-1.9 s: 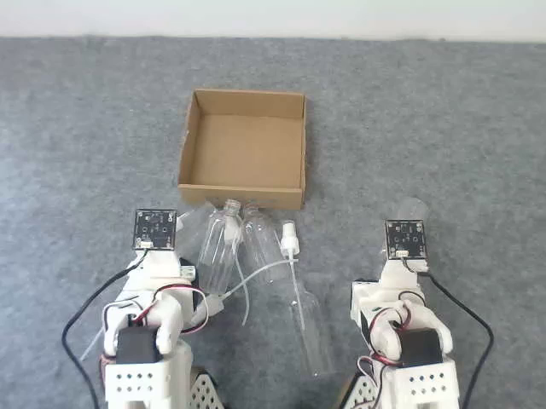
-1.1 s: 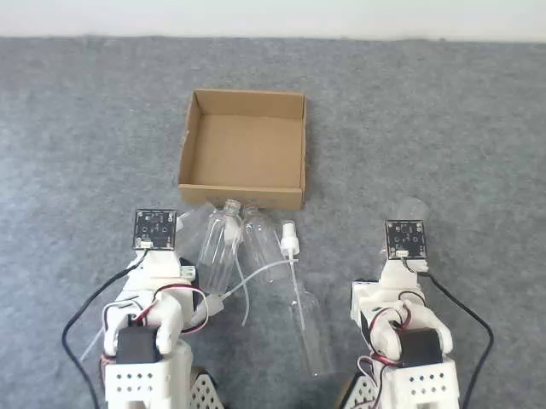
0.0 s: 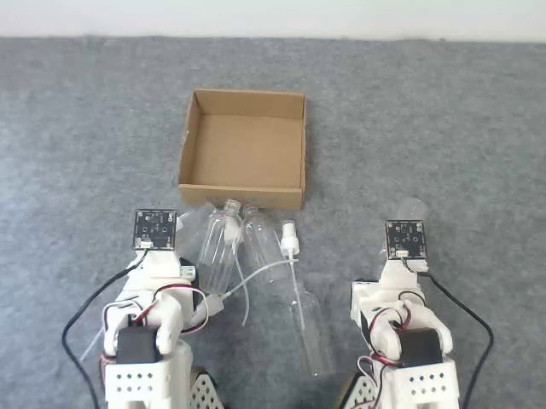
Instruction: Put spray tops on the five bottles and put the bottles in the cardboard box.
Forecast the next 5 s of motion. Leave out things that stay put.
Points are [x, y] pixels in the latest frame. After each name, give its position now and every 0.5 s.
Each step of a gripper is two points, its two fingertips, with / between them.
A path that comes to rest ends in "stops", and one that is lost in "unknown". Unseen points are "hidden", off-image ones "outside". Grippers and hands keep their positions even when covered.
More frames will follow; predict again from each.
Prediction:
clear plastic bottle: [404, 232] [404, 232] [404, 232] [404, 232] [404, 232] [404, 232] [404, 232] [404, 231] [403, 229] [402, 227] [395, 224]
right gripper: [376, 284]/[389, 284] [376, 284]/[389, 284] [377, 283]/[390, 283] [382, 280]/[396, 280] [406, 250]/[423, 249] [409, 243]/[432, 239] [403, 228]/[433, 227] [398, 219]/[433, 220] [396, 217]/[431, 221] [394, 215]/[429, 222] [392, 212]/[424, 224]

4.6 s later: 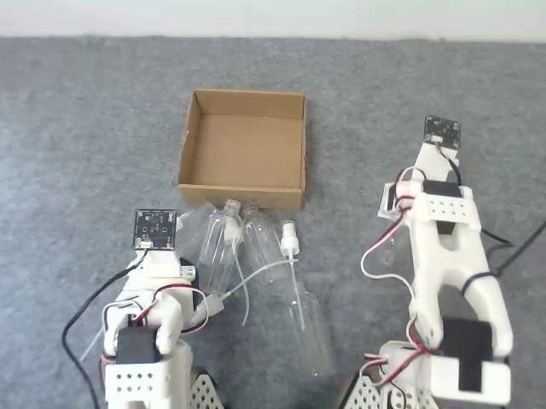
clear plastic bottle: [402, 227] [394, 223] [385, 220] [377, 216] [381, 220] [384, 222] [385, 223] [386, 225] hidden hidden [399, 246]
right gripper: [393, 215]/[428, 222] [392, 211]/[423, 224] [390, 208]/[417, 226] [389, 204]/[411, 228] [395, 203]/[423, 225] [395, 214]/[426, 220] [383, 243]/[415, 213] [388, 253]/[399, 213] [382, 253]/[387, 216] [382, 259]/[388, 220] [372, 259]/[395, 225]

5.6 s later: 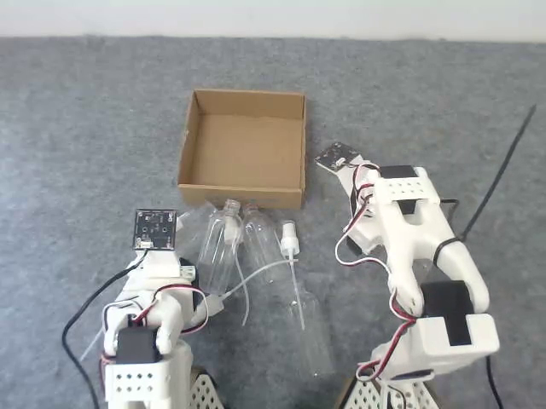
clear plastic bottle: [401, 251] [398, 251] [401, 251] [403, 252] [401, 250] [396, 247] [375, 235] hidden [360, 231] [345, 226] [344, 219]
right gripper: [362, 254]/[402, 228] [364, 256]/[395, 228] [370, 258]/[394, 229] [374, 257]/[395, 230] [370, 256]/[393, 230] [358, 256]/[387, 229] [346, 239]/[377, 217] [345, 231]/[380, 212] [331, 225]/[371, 207] [314, 214]/[355, 196] [315, 203]/[355, 190]

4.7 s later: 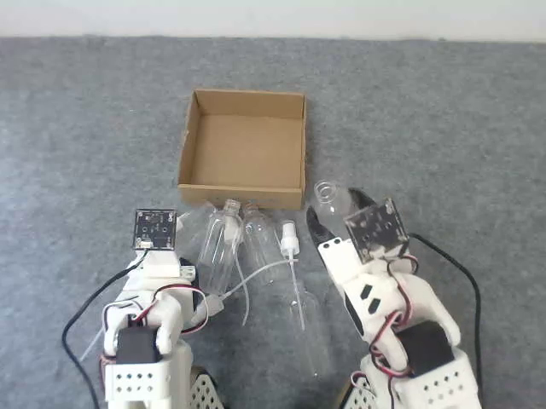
clear plastic bottle: [340, 220] [347, 218] [354, 215] [362, 206] [373, 204] stops
left gripper: [165, 262]/[179, 262] [165, 262]/[179, 262] [165, 262]/[179, 262] [169, 263]/[182, 263] [188, 264]/[200, 266] [190, 264]/[203, 267] [168, 254]/[180, 256] [140, 231]/[152, 234] [113, 251]/[133, 257] [114, 254]/[140, 263] [115, 257]/[147, 268]
right gripper: [311, 205]/[352, 188] [318, 202]/[358, 191] [325, 196]/[365, 191] [335, 185]/[376, 181] [346, 181]/[386, 181] stops

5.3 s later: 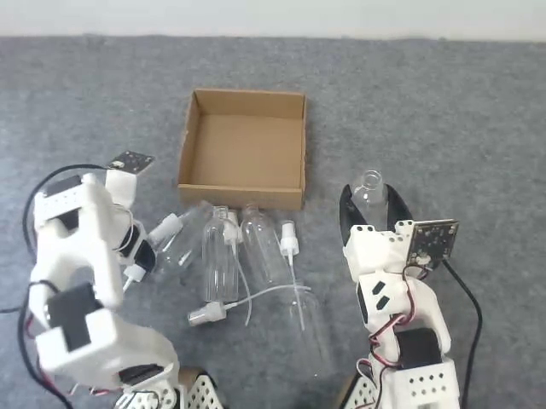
clear plastic bottle: [372, 205] [372, 205] [372, 205] [372, 205] [370, 209] [370, 209] [370, 209] [368, 209] [362, 211] [349, 215] [331, 222]
white spray top with tube: [126, 285] [121, 285] [104, 270] [96, 262] [82, 243] [104, 222] [132, 188] [159, 158] [189, 129] [216, 108] [245, 111]
left gripper: [118, 260]/[150, 272] [125, 265]/[142, 273] [108, 256]/[124, 263] [102, 248]/[119, 255] [83, 221]/[101, 224] [101, 197]/[120, 199] [123, 161]/[143, 159] [143, 125]/[164, 120] [164, 96]/[188, 89] [184, 76]/[210, 67] [214, 80]/[239, 71]
right gripper: [347, 184]/[387, 184] [347, 184]/[387, 184] [347, 184]/[387, 184] [347, 184]/[387, 184] [346, 188]/[386, 188] [346, 189]/[385, 188] [346, 189]/[385, 188] [343, 190]/[382, 189] [337, 192]/[376, 190] [322, 197]/[361, 193] [302, 208]/[340, 197]

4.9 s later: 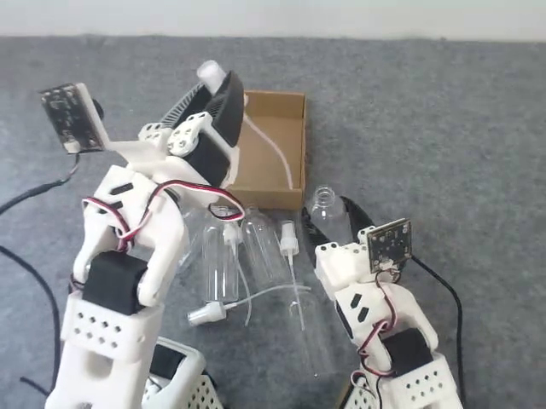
clear plastic bottle: [333, 222] [326, 225] [326, 225] [326, 225] [331, 223] [332, 223] [332, 223] [333, 224] [339, 221] [346, 217] [351, 215]
white spray top with tube: [239, 111] [270, 114] [280, 140] [299, 169] [319, 185] [321, 192] [321, 195] [323, 208] [332, 202] [340, 196] [347, 191]
left gripper: [207, 79]/[233, 71] [239, 83]/[264, 74] [252, 102]/[276, 98] [277, 125]/[300, 124] [307, 150]/[328, 153] [310, 155]/[332, 161] [310, 158]/[333, 166] [313, 164]/[350, 181] [293, 159]/[324, 171] [273, 154]/[299, 161] [258, 149]/[279, 153]
right gripper: [304, 206]/[341, 196] [296, 213]/[333, 200] [296, 213]/[333, 200] [296, 213]/[333, 200] [301, 211]/[339, 199] [301, 213]/[338, 198] [301, 213]/[337, 198] [301, 213]/[337, 198] [310, 205]/[346, 194] [318, 197]/[356, 190] [325, 191]/[363, 187]

